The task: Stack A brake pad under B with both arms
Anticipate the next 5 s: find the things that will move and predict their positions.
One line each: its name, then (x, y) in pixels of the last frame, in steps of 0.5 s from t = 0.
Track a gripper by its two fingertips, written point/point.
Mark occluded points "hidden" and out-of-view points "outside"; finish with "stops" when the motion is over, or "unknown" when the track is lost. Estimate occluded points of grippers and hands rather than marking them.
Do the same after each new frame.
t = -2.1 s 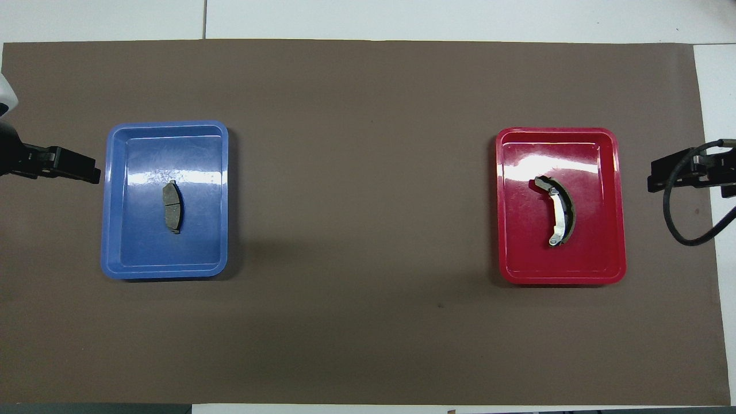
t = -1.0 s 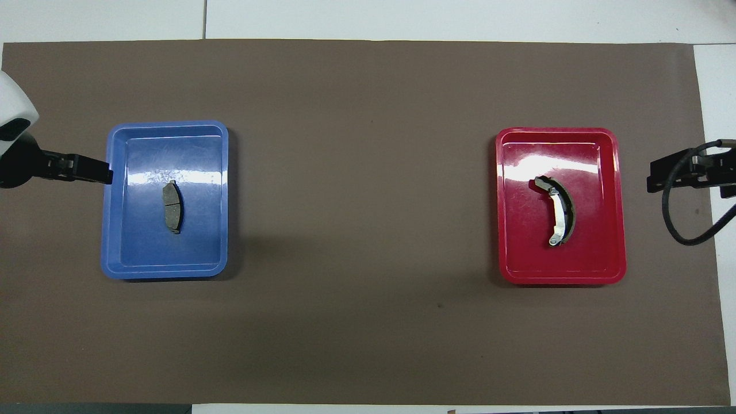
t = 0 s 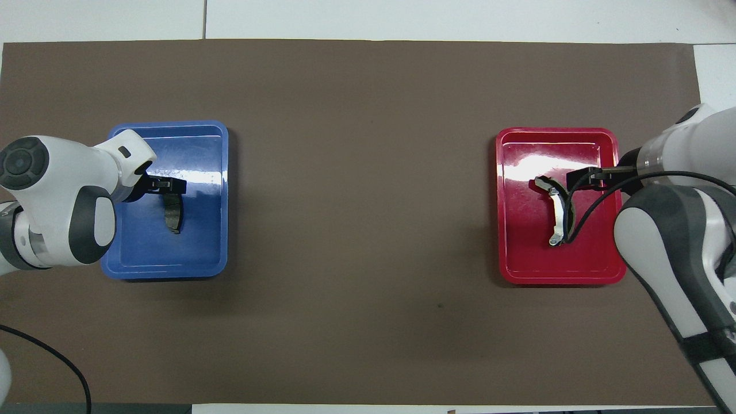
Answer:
flat grey brake pad: (173, 207) (173, 207) (160, 207) (204, 201) (287, 194) (338, 193) (348, 192) (348, 192) (348, 192) (348, 192) hidden
curved silver and black brake shoe: (558, 210) (558, 210) (558, 210) (558, 210) (558, 210) (558, 208) (556, 203) (510, 194) (431, 183) (382, 178) hidden
robot's left gripper: (176, 185)/(138, 184) (180, 197)/(147, 198) (168, 197)/(151, 198) (205, 187)/(186, 188) (294, 183)/(278, 187) (343, 178)/(327, 182) (358, 175)/(327, 184) (307, 153)/(267, 168) (186, 166)/(140, 179) (80, 183)/(27, 190) (56, 188)/outside
robot's right gripper: (620, 185)/(571, 185) (583, 199)/(541, 200) (577, 205)/(537, 209) (579, 207)/(541, 212) (572, 210)/(544, 216) (568, 207)/(551, 210) (570, 205)/(551, 206) (523, 196)/(503, 198) (442, 172)/(423, 177) (389, 177)/(370, 180) (368, 184)/(350, 186)

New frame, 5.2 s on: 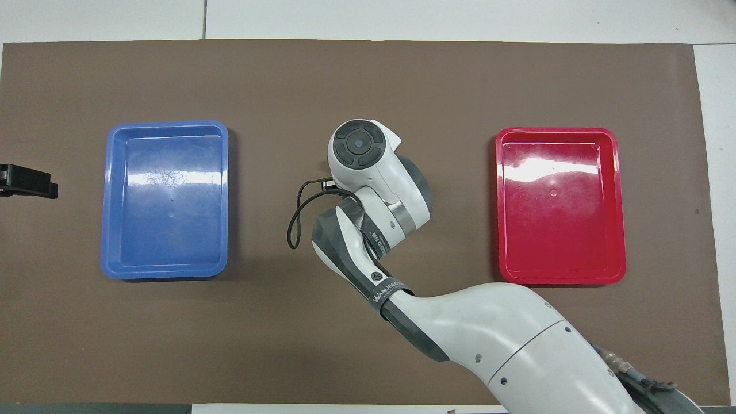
robot's left gripper: (45, 189)/outside (39, 190)/outside (45, 193)/outside (57, 185)/outside (61, 185)/outside (53, 185)/outside stops
robot's right gripper: (365, 186)/(347, 188) (365, 185)/(347, 188) (365, 186)/(347, 189) (370, 187)/(333, 193) (423, 148)/(379, 149) (555, 113)/(503, 107) (661, 146)/(600, 139) (719, 193)/(653, 181) (730, 197)/(662, 184) (730, 188)/(661, 180) (729, 187)/(659, 179)

